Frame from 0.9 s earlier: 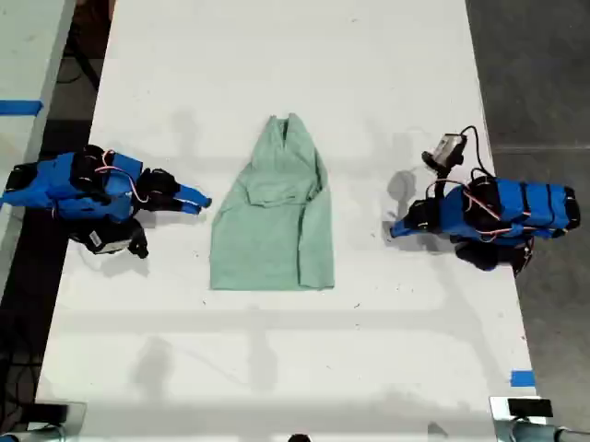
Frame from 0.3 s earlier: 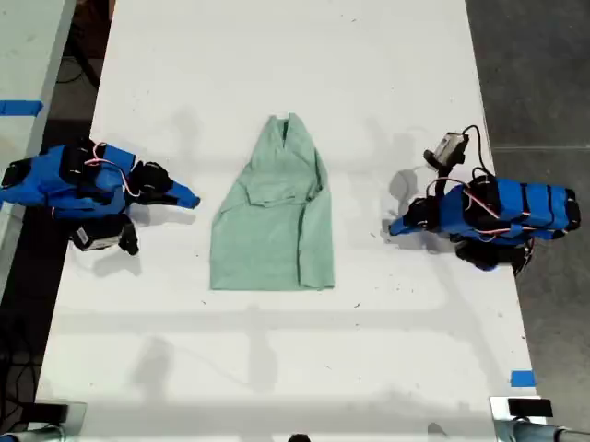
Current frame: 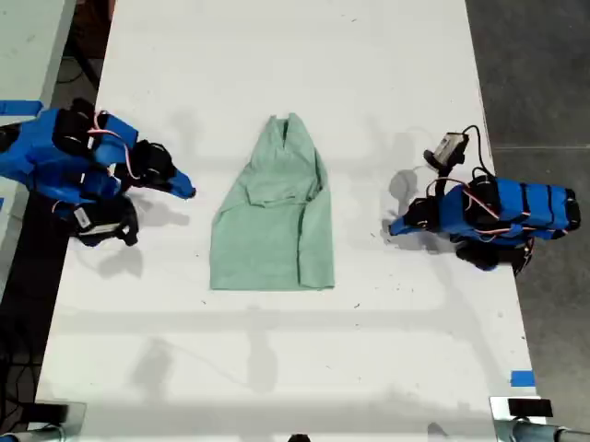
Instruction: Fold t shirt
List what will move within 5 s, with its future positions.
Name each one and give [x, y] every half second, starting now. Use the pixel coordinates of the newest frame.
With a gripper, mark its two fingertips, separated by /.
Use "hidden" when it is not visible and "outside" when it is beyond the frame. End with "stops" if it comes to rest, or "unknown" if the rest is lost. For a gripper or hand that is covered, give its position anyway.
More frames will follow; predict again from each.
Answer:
robot's left gripper: [195, 201]/[195, 201] [218, 244]/[234, 246] [213, 246]/[226, 247] [217, 243]/[217, 243] [232, 237]/[232, 237] [267, 243]/[268, 243] [285, 241]/[299, 245] [254, 187]/[254, 187] [269, 225]/[269, 225] [271, 235]/[289, 242] [204, 167]/[206, 165]

